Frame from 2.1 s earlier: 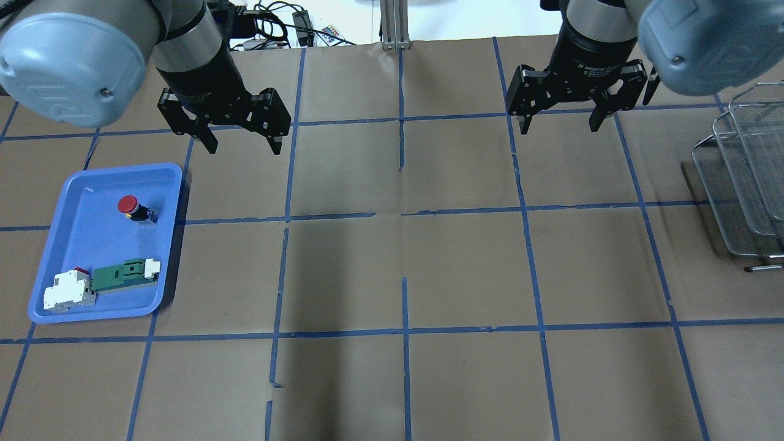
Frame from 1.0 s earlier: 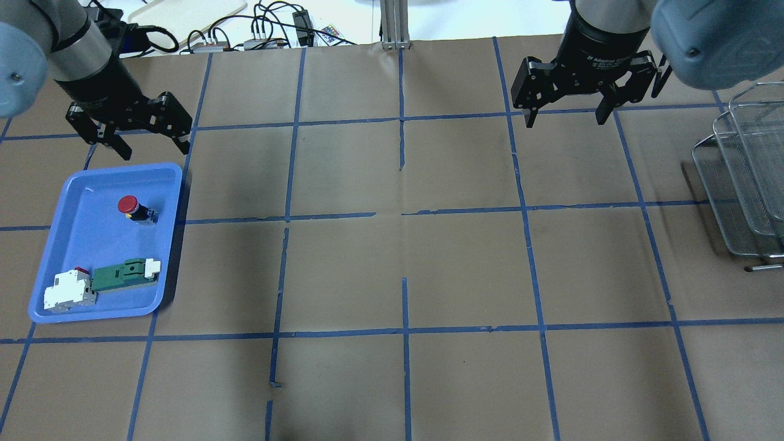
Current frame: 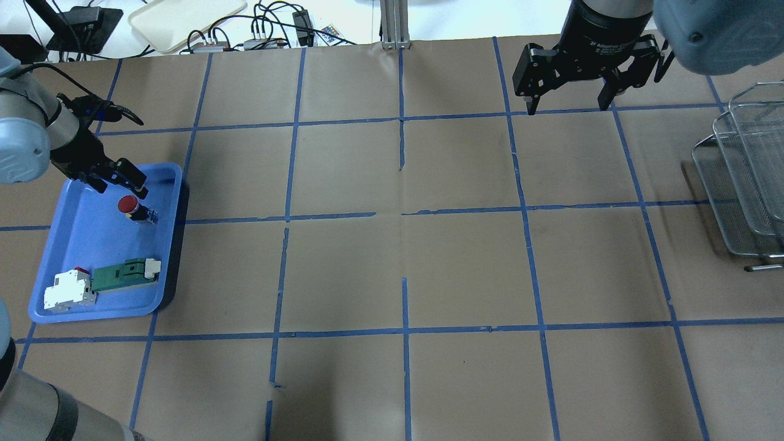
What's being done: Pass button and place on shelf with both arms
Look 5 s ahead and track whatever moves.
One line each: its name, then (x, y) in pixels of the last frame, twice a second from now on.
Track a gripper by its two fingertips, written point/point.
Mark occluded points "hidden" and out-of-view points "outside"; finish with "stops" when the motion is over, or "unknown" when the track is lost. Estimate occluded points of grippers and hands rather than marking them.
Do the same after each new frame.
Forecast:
red push button: (136, 209) (136, 209) (153, 202) (200, 183) (271, 162) (372, 141) (442, 118) (473, 109) (482, 107) (486, 107) (489, 106)
robot's left gripper: (106, 190)/(144, 195) (116, 203)/(140, 206) (121, 203)/(138, 205) (157, 179)/(175, 179) (268, 173)/(286, 167) (366, 149)/(379, 136) (425, 120)/(434, 100) (462, 116)/(472, 94) (465, 117)/(477, 94) (468, 116)/(480, 93) (473, 117)/(484, 94)
robot's right gripper: (533, 111)/(599, 106) (535, 106)/(599, 101) (538, 106)/(601, 100) (536, 104)/(600, 98) (519, 110)/(579, 108) (540, 103)/(595, 93) (529, 110)/(570, 90) (533, 135)/(548, 89) (532, 131)/(530, 77) (516, 122)/(512, 73) (509, 121)/(507, 74)

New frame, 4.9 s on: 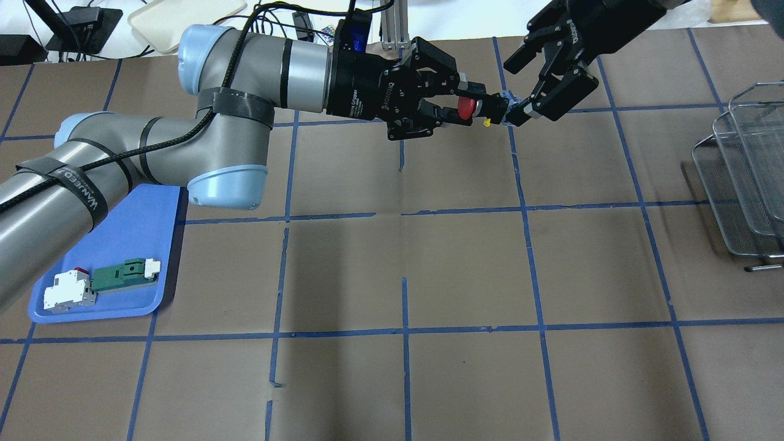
red push button: (489, 107) (491, 104) (492, 102) (492, 102) (493, 100) (528, 96) (636, 94) (739, 103) (772, 124) (781, 125) hidden
robot's left gripper: (472, 117)/(484, 94) (475, 112)/(487, 88) (475, 111)/(487, 87) (475, 110)/(487, 85) (468, 113)/(486, 77) (445, 105)/(468, 44) (389, 81)/(408, 18) (344, 113)/(376, 65) (277, 131)/(324, 101) (223, 136)/(278, 126) (187, 151)/(245, 146)
robot's right gripper: (510, 121)/(507, 73) (507, 125)/(505, 79) (506, 132)/(503, 89) (504, 133)/(502, 103) (505, 127)/(503, 109) (515, 125)/(514, 107) (647, 112)/(648, 97) outside outside outside (764, 138)/outside

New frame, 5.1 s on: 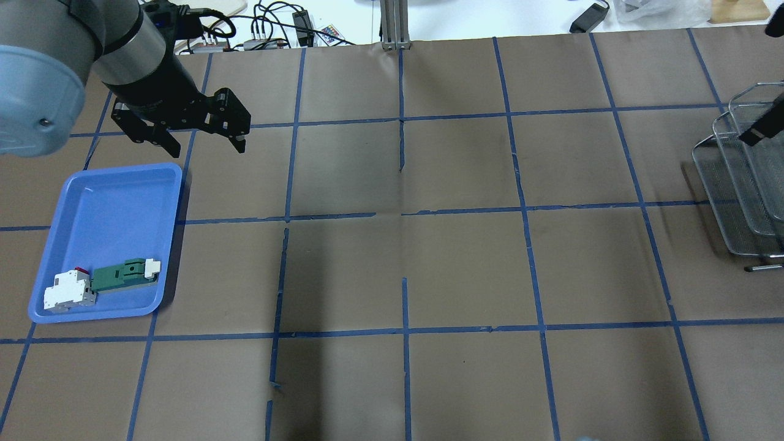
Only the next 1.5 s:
robot's right gripper: (750, 137)/(783, 104) (590, 131)/(645, 108) (525, 136)/(589, 131) (546, 132)/(612, 132)

